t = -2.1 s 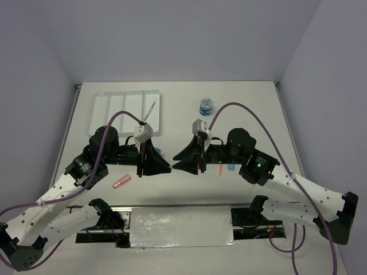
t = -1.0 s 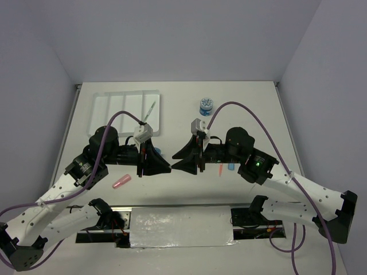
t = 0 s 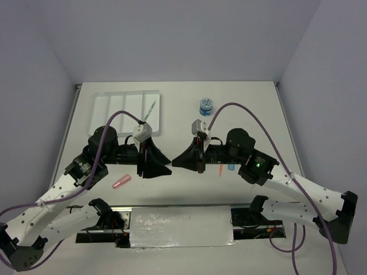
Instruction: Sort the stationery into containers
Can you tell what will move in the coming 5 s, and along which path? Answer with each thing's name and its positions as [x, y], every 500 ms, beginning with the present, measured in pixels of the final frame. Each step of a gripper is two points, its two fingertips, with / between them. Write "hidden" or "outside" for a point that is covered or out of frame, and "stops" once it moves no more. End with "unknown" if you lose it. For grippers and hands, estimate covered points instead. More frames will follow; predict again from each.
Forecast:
clear pen cap: [170, 164] [176, 154] [178, 144] [176, 142] [175, 141] [175, 141] [176, 140] [178, 140] hidden hidden hidden
robot's left gripper: [171, 163]/[172, 172] [168, 149]/[172, 166] [170, 142]/[173, 151] [171, 135]/[171, 143] [173, 136]/[173, 140] [174, 137]/[174, 142] [175, 139]/[175, 140] [175, 136]/[175, 137] [145, 130]/[146, 130] [137, 150]/[139, 151] [139, 152]/[140, 152]
robot's right gripper: [172, 162]/[172, 162] [177, 152]/[177, 152] [182, 141]/[182, 141] [182, 141]/[182, 141] [176, 142]/[176, 142] [178, 140]/[178, 140] [177, 140]/[177, 140] [179, 142]/[185, 130] [195, 123]/[212, 126] [212, 149]/[225, 151] [214, 153]/[225, 155]

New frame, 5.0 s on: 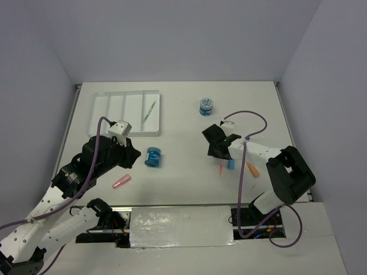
clear pen cap: hidden hidden hidden [161, 151] [166, 148] [170, 147] stops
orange pen: [221, 164] [220, 164] [217, 164] [182, 169] [181, 167] [183, 164] stops
robot's left gripper: [139, 152]/[140, 152] [140, 152]/[141, 153] [140, 153]/[141, 153] [156, 147]/[158, 148] [166, 144]/[167, 145] [168, 142]/[169, 142] stops
robot's right gripper: [214, 153]/[225, 155] [217, 158]/[224, 159] [218, 158]/[218, 158] [178, 167]/[178, 167] [179, 165]/[179, 165] [183, 162]/[183, 162] stops

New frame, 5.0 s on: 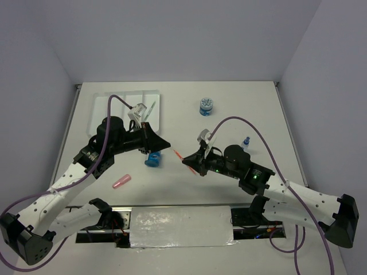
clear pen cap: [171, 148] [171, 147] [170, 147] [168, 144] [167, 137] [161, 132] hidden hidden hidden hidden hidden
orange pen: [185, 162] [183, 160] [180, 158] [178, 155] [176, 148] [169, 145] [163, 135] [157, 122] [151, 109] [153, 115] [158, 119]
robot's left gripper: [169, 144]/[170, 144] [170, 145]/[170, 145] [169, 144]/[170, 144] [169, 142]/[169, 142] [167, 135]/[168, 135] [163, 132]/[164, 132] [139, 121]/[155, 125] [107, 140]/[128, 141] [107, 146]/[128, 147] [109, 146]/[130, 148] [104, 147]/[126, 147]
robot's right gripper: [183, 160]/[183, 160] [182, 158]/[182, 158] [178, 155]/[178, 155] [176, 152]/[176, 152] [173, 144]/[173, 144] [169, 144]/[169, 144] [163, 136]/[163, 136] [146, 95]/[146, 95] [151, 106]/[151, 106] [149, 112]/[152, 113] [146, 112]/[163, 111]

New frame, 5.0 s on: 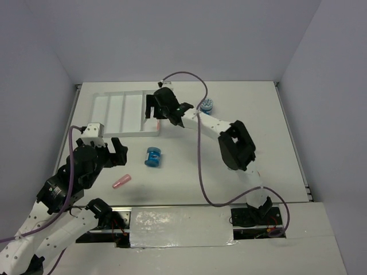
short pink highlighter: [122, 182] [122, 182] [122, 182] [122, 182] [122, 182] [124, 180] [126, 178] [128, 177] [130, 176] stops
robot's left gripper: [105, 147]/[127, 147] [94, 148]/[117, 143] [106, 157]/[127, 149] [108, 182]/[124, 171] [110, 188]/[119, 171] [115, 188]/[121, 172] [117, 185]/[122, 174] [120, 185]/[127, 170] [122, 185]/[129, 170] [125, 185]/[132, 170] [126, 185]/[133, 171]
robot's right gripper: [146, 113]/[163, 113] [170, 100]/[187, 93] [161, 118]/[178, 108] [168, 123]/[182, 111] [162, 127]/[174, 114] [162, 134]/[172, 120] [171, 139]/[181, 124] [177, 135]/[188, 123] [178, 136]/[189, 124] [179, 137]/[190, 125] [181, 138]/[192, 126]

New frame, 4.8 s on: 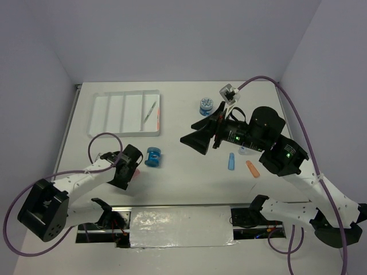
short pink highlighter: [131, 176] [131, 177] [131, 178] [131, 142] hidden hidden [134, 108] stops
robot's left gripper: [126, 185]/[133, 171] [126, 184]/[133, 170] [127, 180]/[130, 175] [128, 144]/[132, 141] [128, 93]/[133, 93] [126, 102]/[136, 102] [125, 93]/[143, 89] [199, 151]/[217, 153] [219, 153]/[236, 157] [225, 158]/[233, 161] [193, 152]/[198, 154]
robot's right gripper: [181, 137]/[192, 125] [181, 138]/[191, 126] [180, 138]/[191, 126] [184, 129]/[197, 120] [193, 135]/[207, 126] [193, 136]/[207, 129] [206, 123]/[224, 118] [259, 121]/[281, 127] [264, 123]/[287, 131] [259, 124]/[282, 131] [255, 124]/[277, 129]

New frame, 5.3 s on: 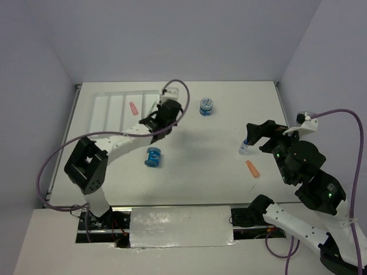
robot's left gripper: [166, 116]/[171, 116] [123, 103]/[128, 103] [119, 110]/[135, 108] [125, 117]/[143, 112] [133, 132]/[152, 129] [135, 132]/[154, 130] [137, 132]/[156, 130] [141, 132]/[159, 131] [191, 145]/[209, 144] [233, 162]/[251, 162] [241, 169]/[258, 170]
robot's right gripper: [248, 123]/[270, 127] [225, 124]/[247, 126] [222, 121]/[243, 124] [250, 121]/[267, 133] [258, 139]/[269, 155] [256, 143]/[266, 158] [249, 146]/[264, 158] [248, 151]/[262, 163] [280, 130]/[295, 145] [282, 139]/[299, 153] [281, 144]/[298, 155]

